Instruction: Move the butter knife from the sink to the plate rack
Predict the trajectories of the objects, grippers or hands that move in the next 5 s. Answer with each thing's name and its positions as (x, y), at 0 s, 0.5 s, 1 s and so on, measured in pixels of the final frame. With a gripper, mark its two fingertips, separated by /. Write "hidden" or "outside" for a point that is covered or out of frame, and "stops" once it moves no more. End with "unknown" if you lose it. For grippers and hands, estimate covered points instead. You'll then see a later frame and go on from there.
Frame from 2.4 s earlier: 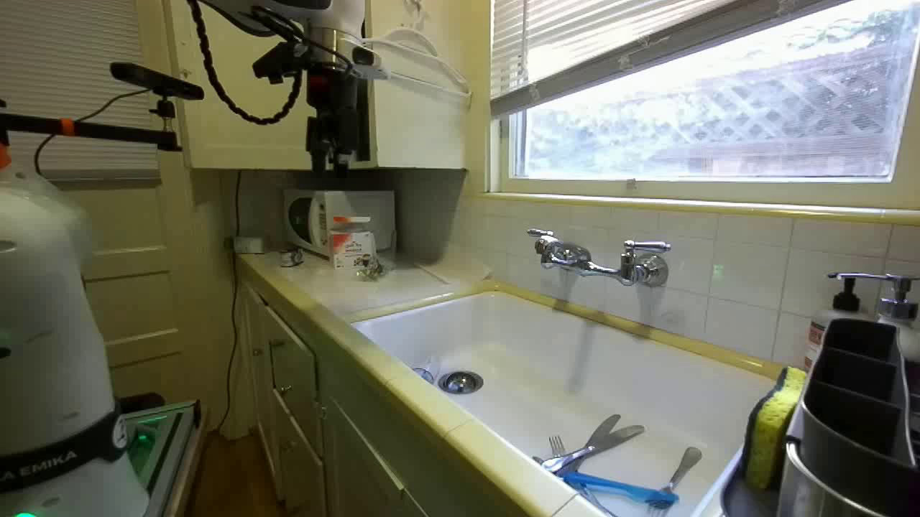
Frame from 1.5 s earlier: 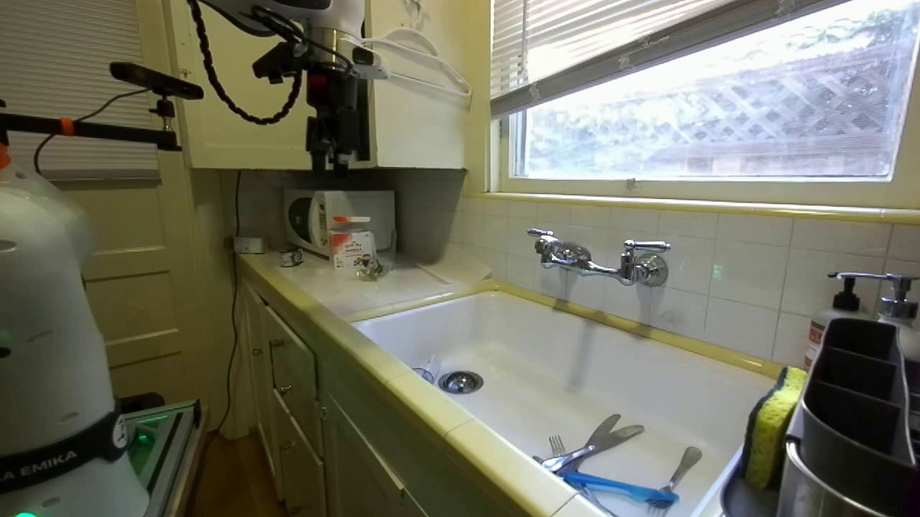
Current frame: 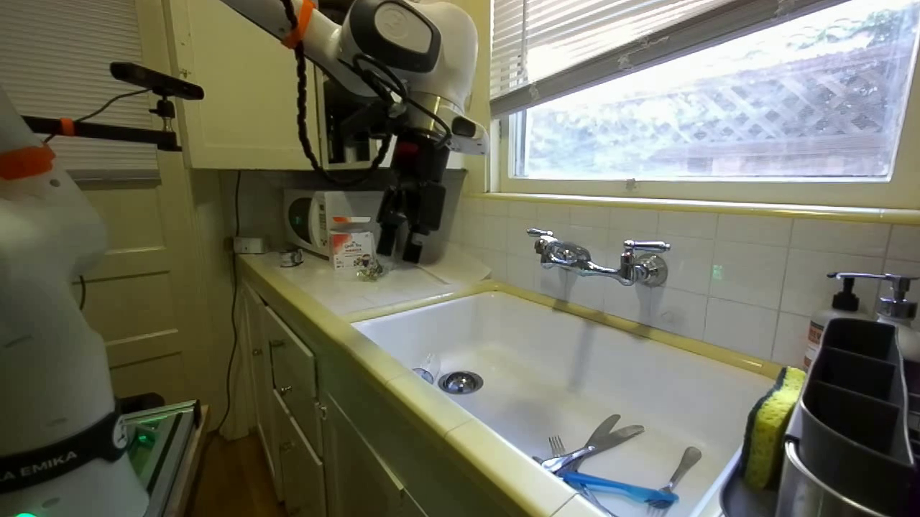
gripper: (410, 261)/(384, 255) (425, 268)/(399, 260) (520, 327)/(487, 313) (611, 376)/(562, 359) (617, 376)/(568, 360) (582, 365)/(548, 347) (542, 413)/(519, 386) (551, 422)/(526, 395) (594, 476)/(559, 445) (615, 466)/(579, 438) (593, 425)/(562, 406)

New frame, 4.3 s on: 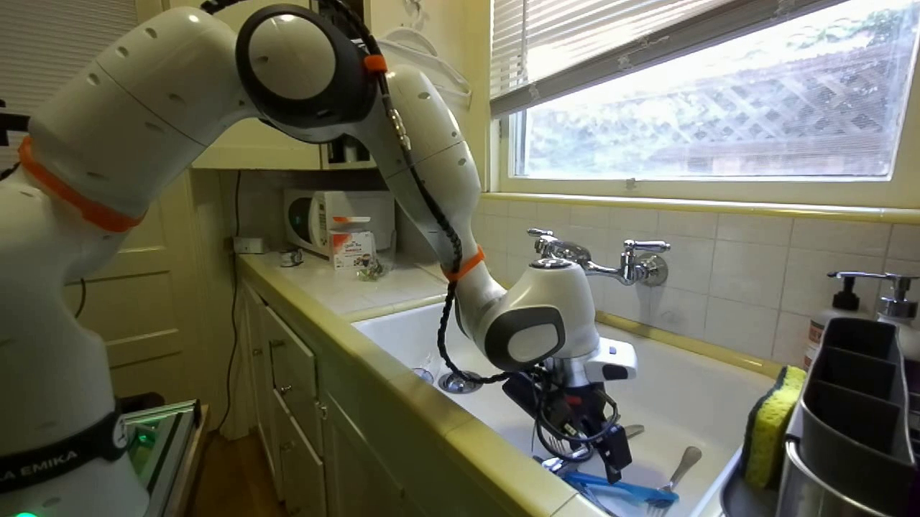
gripper: (613, 479)/(576, 448) (604, 432)/(569, 410) (575, 421)/(548, 404) (562, 432)/(540, 414) (569, 466)/(545, 436) (574, 469)/(548, 438) (584, 477)/(556, 446) (591, 469)/(562, 439) (594, 471)/(563, 440) (599, 484)/(564, 451) (598, 490)/(572, 466)

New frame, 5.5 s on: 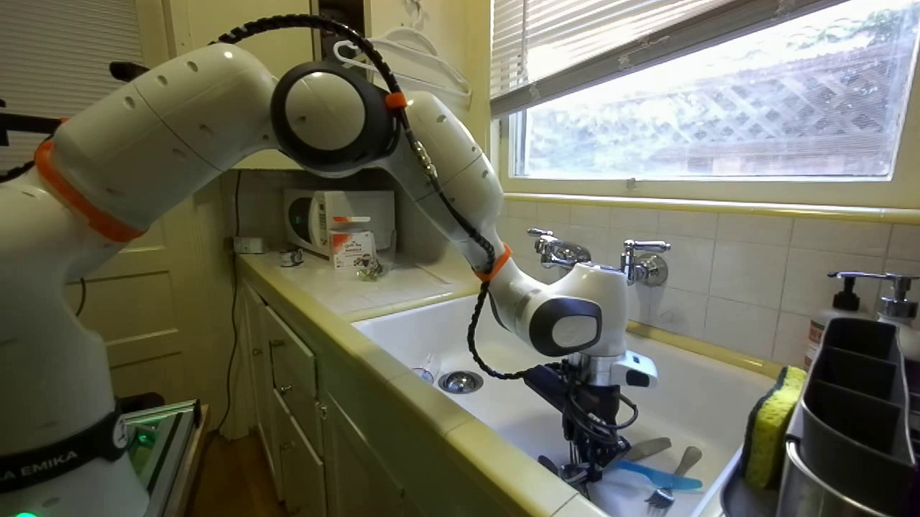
silver butter knife: (614, 460) (625, 423) (624, 374) (622, 319) (673, 281) (711, 270) (732, 284) (737, 251) (743, 219) (754, 203) (779, 223)
gripper: (596, 479)/(589, 473) (600, 453)/(597, 450) (590, 387)/(587, 384) (582, 334)/(581, 330) (610, 295)/(611, 291) (642, 286)/(644, 280) (657, 283)/(661, 277) (705, 213)/(711, 207) (714, 132)/(721, 126) (718, 148)/(725, 143) (765, 170)/(774, 164)

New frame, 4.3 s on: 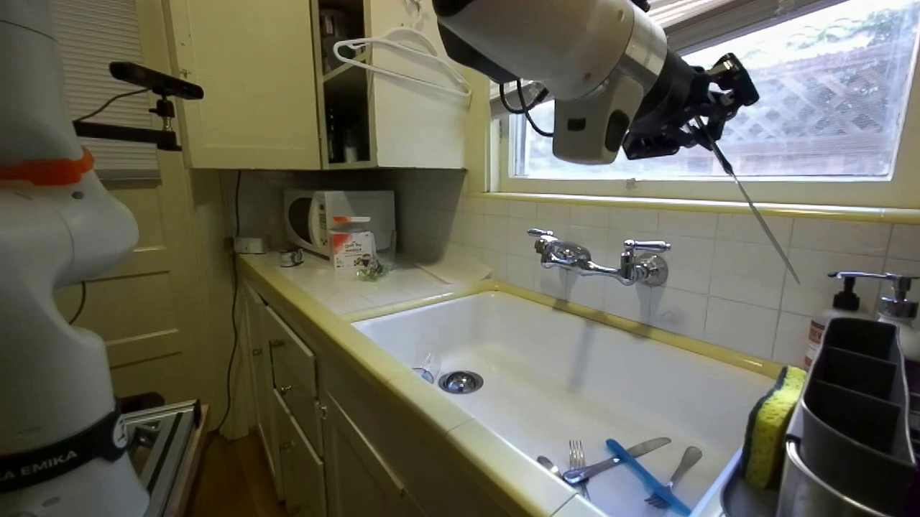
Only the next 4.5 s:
silver butter knife: (746, 197) (771, 217) (795, 237) (813, 255) (805, 269) (821, 288) (865, 330) (866, 352) (863, 362) (861, 372)
gripper: (710, 145)/(717, 141) (752, 153)/(761, 147) (765, 173)/(774, 167) (788, 179)/(798, 175) (789, 198)/(800, 194) (804, 214)/(816, 212) (860, 242)/(874, 240) (842, 265)/(887, 261) (783, 267)/(909, 251) (650, 289)/(743, 263)

